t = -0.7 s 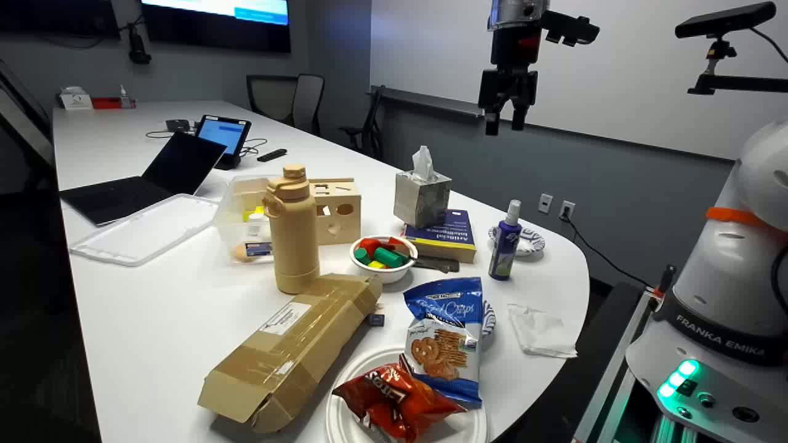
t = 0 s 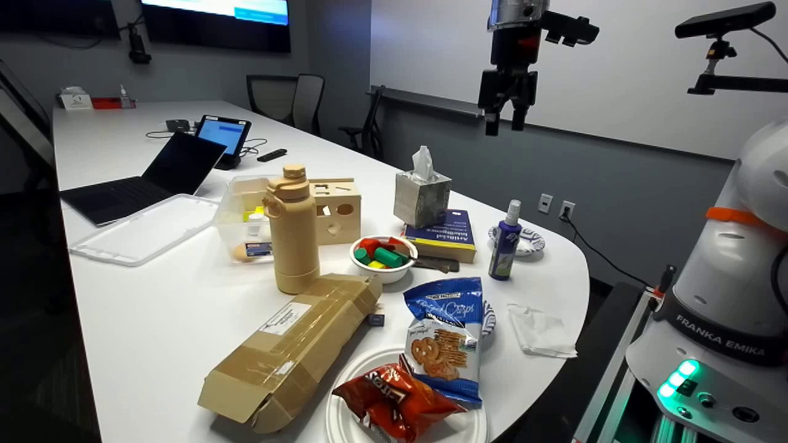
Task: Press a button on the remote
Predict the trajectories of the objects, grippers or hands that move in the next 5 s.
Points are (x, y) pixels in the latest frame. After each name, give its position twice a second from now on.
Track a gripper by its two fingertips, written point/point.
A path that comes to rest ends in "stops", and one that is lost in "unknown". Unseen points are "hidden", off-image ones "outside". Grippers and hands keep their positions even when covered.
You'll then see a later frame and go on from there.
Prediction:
gripper: (517, 130)/(493, 136) (513, 132)/(488, 136) (458, 150)/(426, 140) (440, 176)/(406, 164) (449, 199)/(417, 186) (444, 223)/(417, 208) (437, 239)/(428, 235) (436, 247)/(436, 247) (438, 254)/(438, 253) (437, 260)/(437, 259) (437, 264)/(437, 264)

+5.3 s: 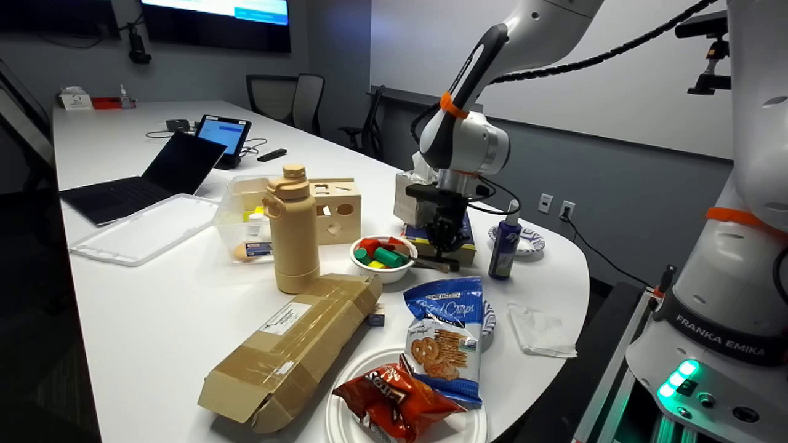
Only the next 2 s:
gripper: (440, 265)/(440, 265) (437, 264)/(436, 264) (433, 263)/(432, 263) (439, 255)/(439, 255) (446, 231)/(442, 228)

